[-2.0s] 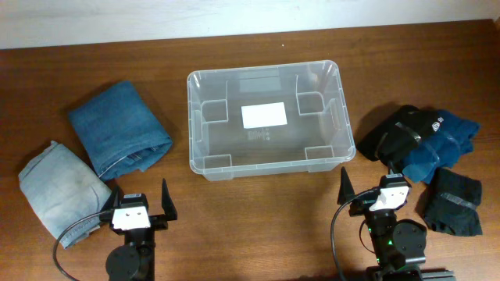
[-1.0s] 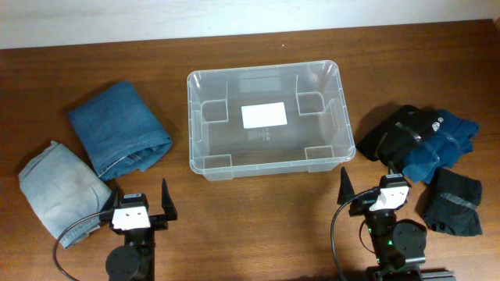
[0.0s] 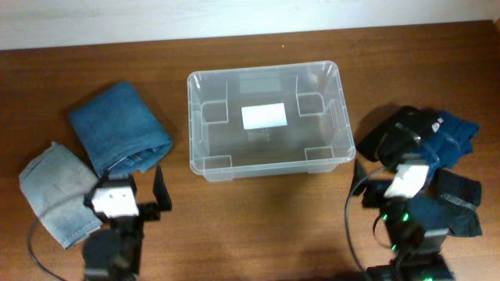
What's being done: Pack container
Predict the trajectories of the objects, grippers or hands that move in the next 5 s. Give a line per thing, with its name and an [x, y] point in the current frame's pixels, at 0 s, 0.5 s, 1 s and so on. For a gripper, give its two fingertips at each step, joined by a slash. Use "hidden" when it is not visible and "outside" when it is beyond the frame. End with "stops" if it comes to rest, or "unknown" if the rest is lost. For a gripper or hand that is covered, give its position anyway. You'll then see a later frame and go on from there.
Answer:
large black taped clothing bundle: [397, 135] [397, 135] [390, 133] [386, 130] [374, 114] [300, 98] [231, 137] [234, 140] stops
blue taped clothing bundle: [434, 144] [434, 144] [434, 144] [434, 144] [434, 144] [434, 144] [434, 144] [434, 144] [429, 142] [395, 132] [326, 126]
left gripper: [106, 170]/[159, 165] [114, 139]/[169, 136] [117, 129]/[172, 126] [117, 129]/[172, 126] [108, 132]/[162, 127] [78, 143]/[129, 129] [66, 150]/[114, 130] stops
right gripper: [357, 159]/[408, 154] [397, 133]/[416, 117] [400, 127]/[405, 112] [393, 127]/[396, 115] [382, 118]/[385, 106] [306, 112]/[306, 100] [286, 121]/[287, 106] [434, 87]/[447, 62] [444, 142]/[452, 130] [409, 135]/[413, 123] [329, 125]/[329, 114]

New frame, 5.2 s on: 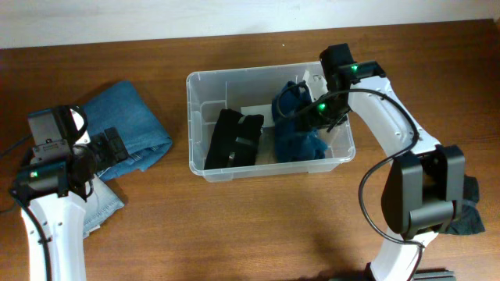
small black taped clothing bundle: [453, 203] [453, 203] [453, 203] [455, 202] [453, 201] [436, 188] [372, 147] [372, 147] [372, 147] [406, 100] [354, 109]
right gripper: [297, 122]/[295, 111] [345, 125]/[349, 104] [439, 181]/[453, 162] [434, 191]/[437, 173] [437, 194]/[442, 180] [419, 173]/[423, 157] [325, 108]/[328, 76] [404, 110]/[419, 87] [385, 153]/[390, 137] [413, 107]/[417, 94] [366, 101]/[367, 84]

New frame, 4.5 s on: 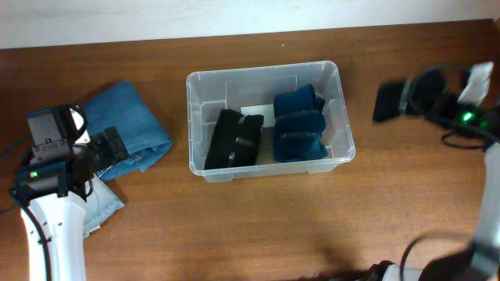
small black taped clothing bundle: [409, 96] [350, 110] [291, 124] [283, 126] [283, 126] [283, 126] [283, 126] hidden hidden [283, 126] [283, 126]
folded light blue jeans: [68, 193] [68, 193] [68, 193] [68, 193] [68, 193] [83, 170] [106, 138] [205, 104] [298, 115] stops
folded dark blue jeans: [120, 130] [120, 130] [120, 130] [120, 130] [120, 130] [127, 123] [137, 114] stops
left gripper: [66, 150]/[114, 130] [66, 150]/[114, 130] [66, 150]/[114, 130] [61, 169]/[95, 153] [57, 200]/[66, 188] [68, 179]/[73, 171] [87, 147]/[91, 138] [193, 120]/[196, 110] [293, 134]/[292, 121] [233, 107]/[230, 86] [142, 113]/[143, 96]
right gripper: [416, 103]/[420, 91] [362, 101]/[363, 83] [309, 99]/[306, 76] [355, 105]/[353, 75] [362, 109]/[362, 80] stops

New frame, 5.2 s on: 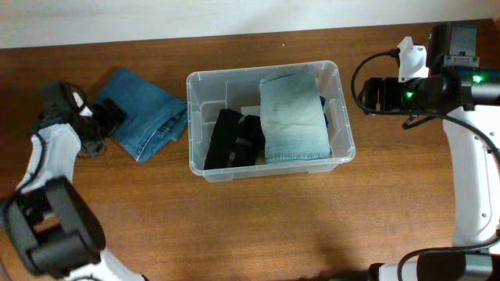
folded dark blue jeans: [137, 114] [142, 112] [179, 80] [235, 107] [231, 121] [230, 122] [232, 126] stops
left gripper: [119, 126]/[122, 112] [131, 126]/[134, 121] [172, 99]/[176, 91] [225, 117]/[227, 107] [209, 118]/[206, 98] [178, 82]/[177, 53] [216, 110]/[222, 92] [171, 88]/[171, 62] [136, 109]/[129, 74] [117, 184]/[137, 167] [108, 219]/[148, 216]
right gripper: [364, 110]/[365, 82] [364, 112]/[365, 83] [364, 112]/[365, 83] [364, 112]/[365, 83] [364, 112]/[365, 83] [364, 112]/[365, 83] [364, 112]/[365, 83] [348, 103]/[347, 75] [353, 131]/[349, 101] [357, 171]/[382, 155] [353, 181]/[400, 175]

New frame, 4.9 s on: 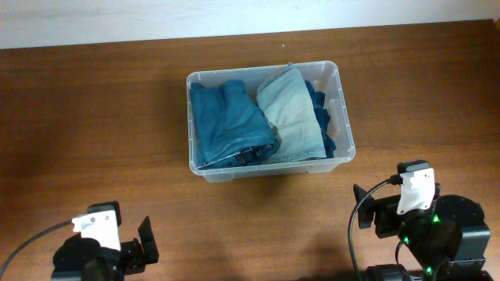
left gripper: [108, 219]/[148, 216] [108, 219]/[148, 216] [108, 219]/[148, 216] [105, 209]/[151, 203] [107, 193]/[156, 184] [110, 185]/[157, 177] stops
right gripper: [355, 184]/[400, 179] [348, 167]/[398, 158] [344, 165]/[395, 157] stops

